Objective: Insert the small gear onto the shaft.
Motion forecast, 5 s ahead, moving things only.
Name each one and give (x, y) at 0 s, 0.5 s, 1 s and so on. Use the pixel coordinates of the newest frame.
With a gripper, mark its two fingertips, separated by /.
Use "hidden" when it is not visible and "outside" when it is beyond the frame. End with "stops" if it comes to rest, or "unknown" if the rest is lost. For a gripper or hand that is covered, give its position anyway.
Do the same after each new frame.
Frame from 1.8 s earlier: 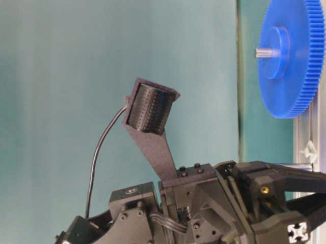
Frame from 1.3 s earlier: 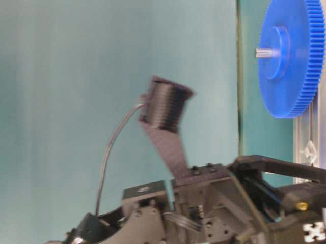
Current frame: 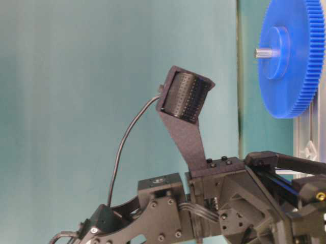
small blue gear: hidden hidden hidden hidden hidden hidden hidden (323, 181) (308, 180) (280, 175) (251, 171)
black robot gripper: outside outside outside outside outside outside outside outside (312, 194)/(295, 176) (276, 185)/(262, 171) (245, 179)/(234, 168)

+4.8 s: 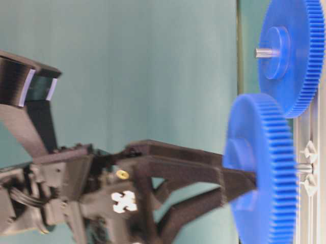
small blue gear: (261, 172) (235, 169) (208, 167) (197, 167) (212, 169) (228, 173) (243, 173) (259, 171) (268, 171) (271, 171) (271, 171)
black robot gripper: (256, 181)/(243, 169) (229, 176)/(219, 166) (202, 172)/(194, 164) (191, 170)/(185, 163) (208, 172)/(201, 165) (224, 176)/(217, 169) (240, 176)/(231, 169) (257, 174)/(247, 167) (266, 173)/(255, 167) (270, 174)/(258, 167) (269, 175)/(258, 168)

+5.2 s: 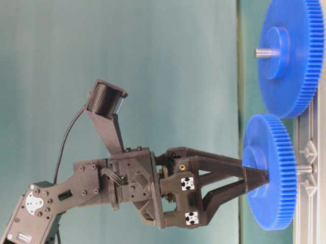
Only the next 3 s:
small blue gear: (270, 172) (269, 172) (276, 171) (283, 171) (289, 170) stops
black robot gripper: (268, 176)/(257, 169) (267, 177)/(256, 169) (262, 176)/(252, 169) (256, 175)/(248, 170) (249, 174)/(242, 171) (231, 175)/(227, 171) (207, 180)/(205, 177)

